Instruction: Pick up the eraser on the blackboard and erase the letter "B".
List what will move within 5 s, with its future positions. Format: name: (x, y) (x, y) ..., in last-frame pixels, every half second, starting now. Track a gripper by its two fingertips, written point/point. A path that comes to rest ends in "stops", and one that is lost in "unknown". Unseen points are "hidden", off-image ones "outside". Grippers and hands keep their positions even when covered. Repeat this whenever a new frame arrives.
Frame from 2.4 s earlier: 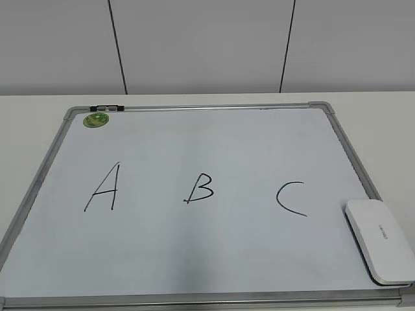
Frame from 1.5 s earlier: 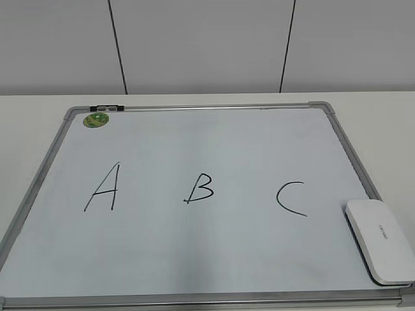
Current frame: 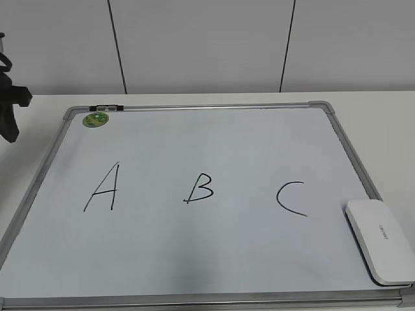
left gripper: (0, 141)/(12, 142) (11, 163)/(26, 163) (19, 181)/(37, 180) (22, 185)/(39, 184) (30, 186)/(37, 185) stops
right gripper: outside outside outside outside outside outside outside (393, 233)/(414, 231) (377, 229)/(414, 227) (363, 233)/(414, 231) (355, 241)/(410, 238)

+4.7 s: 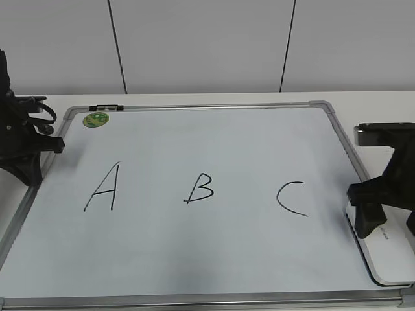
white whiteboard eraser: (381, 242) (381, 242) (381, 242) (380, 238) (369, 216) (314, 186) (270, 179) (245, 178) (235, 181) (218, 191) (167, 224)
right gripper: (361, 238)/(414, 235) (355, 242)/(408, 239) (357, 242)/(407, 237) (357, 239)/(406, 233) (345, 218)/(396, 212) (290, 189)/(334, 179) (248, 182)/(286, 171) (224, 181)/(261, 170) (216, 185)/(252, 174) (198, 195)/(235, 179) (143, 229)/(184, 209)

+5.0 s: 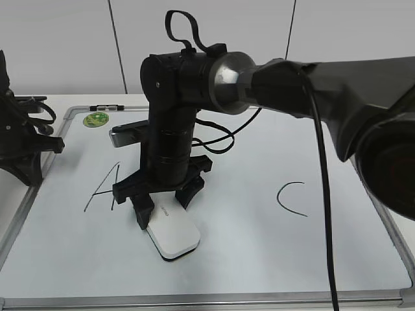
white whiteboard eraser: (167, 224) (167, 223) (172, 217) (194, 199) (238, 166) (297, 130) (341, 129) (344, 139) (343, 144) (342, 153) (341, 155)
right gripper: (143, 229)/(184, 209) (143, 229)/(184, 209) (149, 222)/(190, 204) (172, 202)/(212, 188) (218, 169)/(255, 158) (276, 132)/(315, 123) (319, 130)/(359, 126) (323, 139)/(362, 135) (322, 144)/(362, 140) (322, 154)/(361, 148) (321, 155)/(361, 150)

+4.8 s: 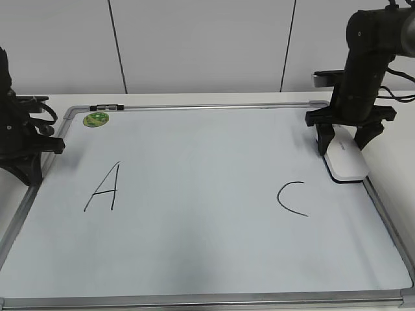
left gripper: (30, 186)/(36, 185) (30, 185)/(37, 185) (23, 174)/(44, 174) (15, 150)/(35, 151) (4, 118)/(16, 118) outside outside outside outside outside outside
right gripper: (322, 155)/(361, 150) (320, 154)/(361, 150) (323, 142)/(365, 138) (334, 129)/(378, 127) (351, 116)/(397, 116) (369, 114)/(408, 114) (389, 117)/(414, 117) outside outside outside outside

